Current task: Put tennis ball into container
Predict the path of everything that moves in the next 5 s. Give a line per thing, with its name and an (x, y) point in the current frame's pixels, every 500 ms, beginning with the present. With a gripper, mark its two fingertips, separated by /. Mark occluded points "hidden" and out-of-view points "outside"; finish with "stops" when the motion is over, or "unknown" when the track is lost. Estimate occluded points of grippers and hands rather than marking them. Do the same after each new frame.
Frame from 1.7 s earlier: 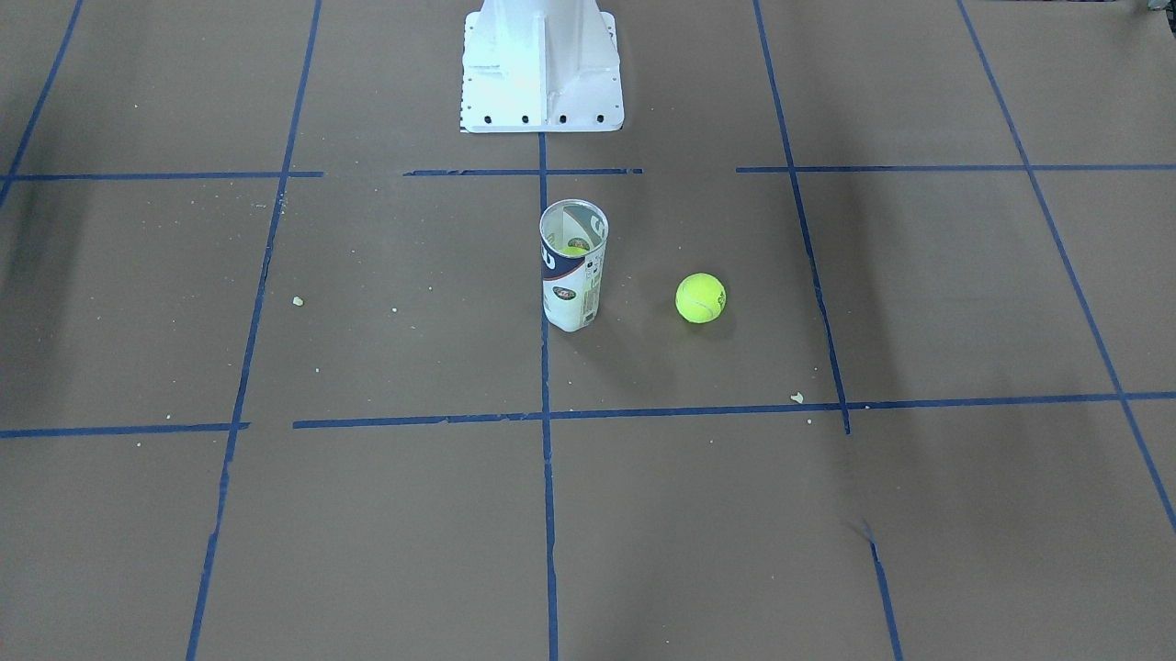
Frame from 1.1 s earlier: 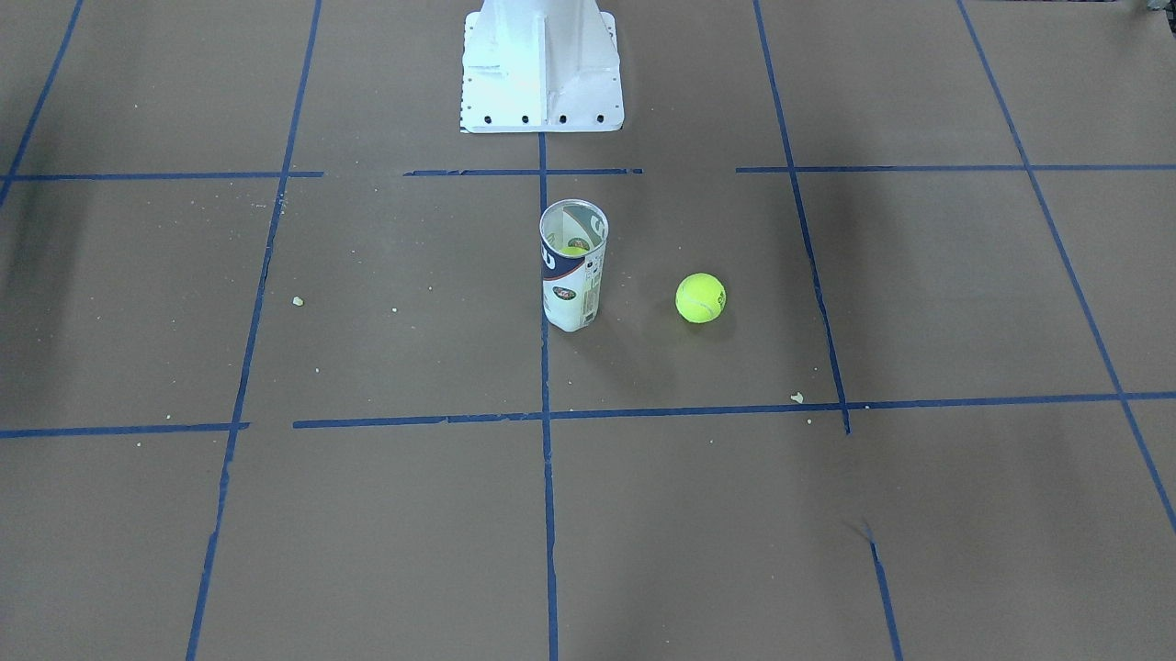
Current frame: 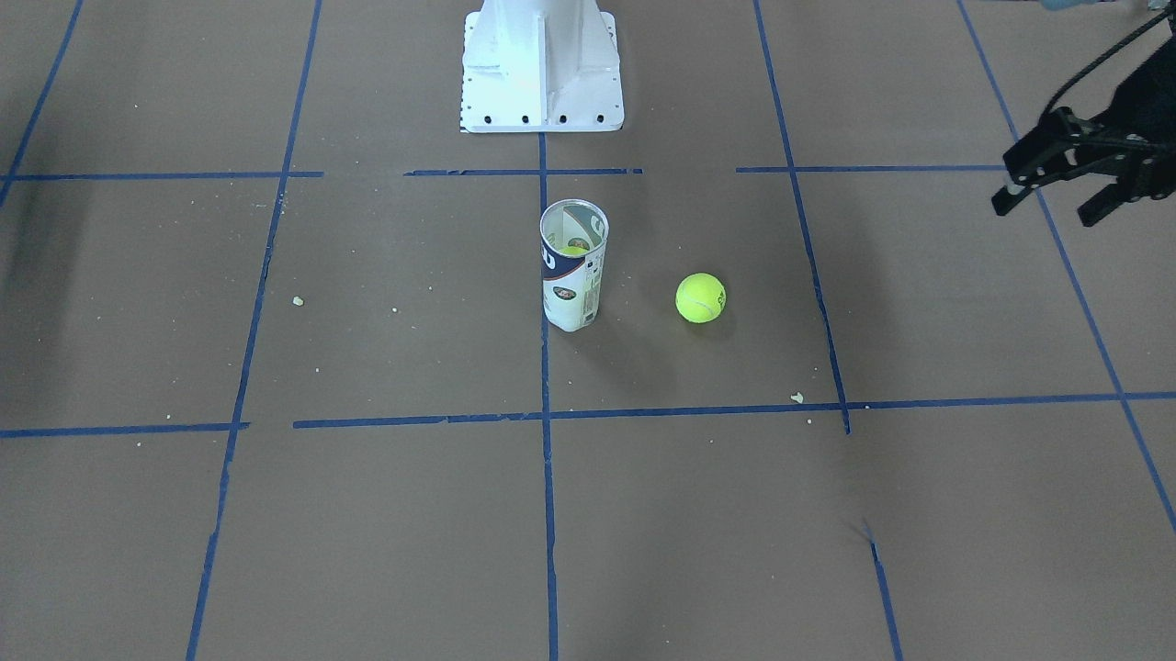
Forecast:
yellow tennis ball: (700, 297) (700, 297) (700, 297) (700, 297) (700, 297) (700, 298) (699, 299) (704, 293) (712, 282) (716, 267) (701, 227)
robot's left gripper: (1082, 221)/(1000, 211) (902, 208)/(823, 199) (811, 240)/(737, 228) (766, 274)/(699, 269) (748, 283)/(684, 280) (740, 290)/(679, 286) (736, 294)/(676, 291) (736, 303)/(676, 300) (719, 301)/(677, 299) (761, 265)/(712, 265) (776, 206)/(716, 209)

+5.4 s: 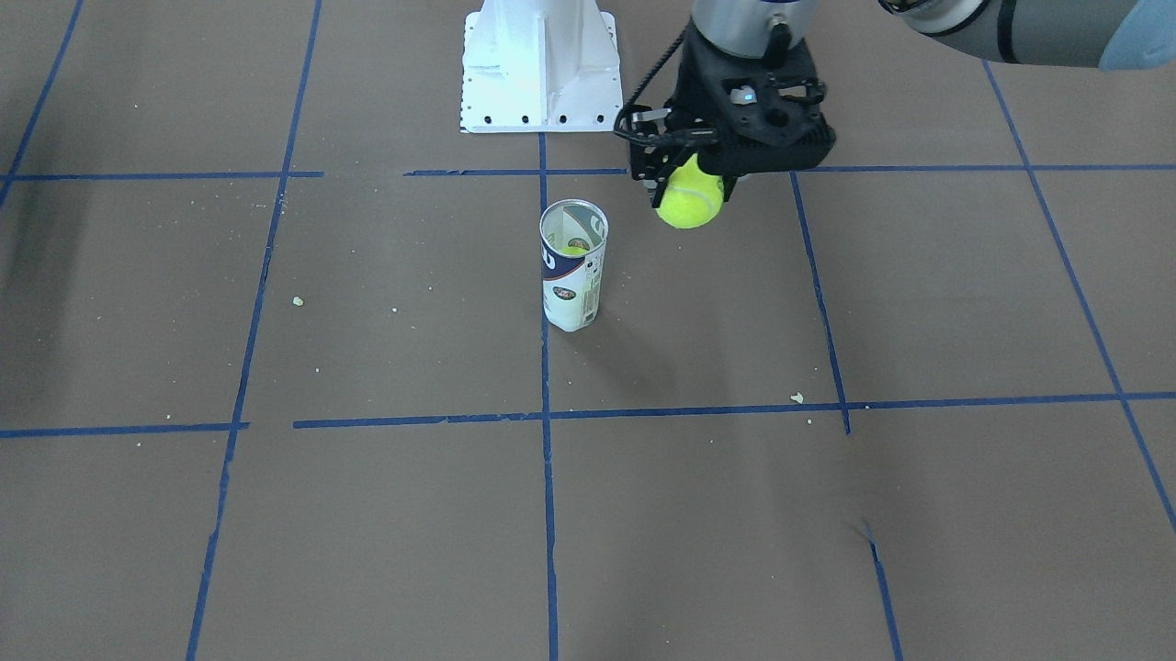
yellow tennis ball: (689, 196) (612, 215) (581, 226) (578, 231) stops
robot's left gripper: (680, 199)/(622, 204) (614, 215)/(561, 220) (605, 212)/(553, 217) (614, 214)/(552, 219) (626, 199)/(548, 202) (760, 230)/(674, 219) (1015, 326)/(927, 307) outside/(1140, 268) outside outside outside

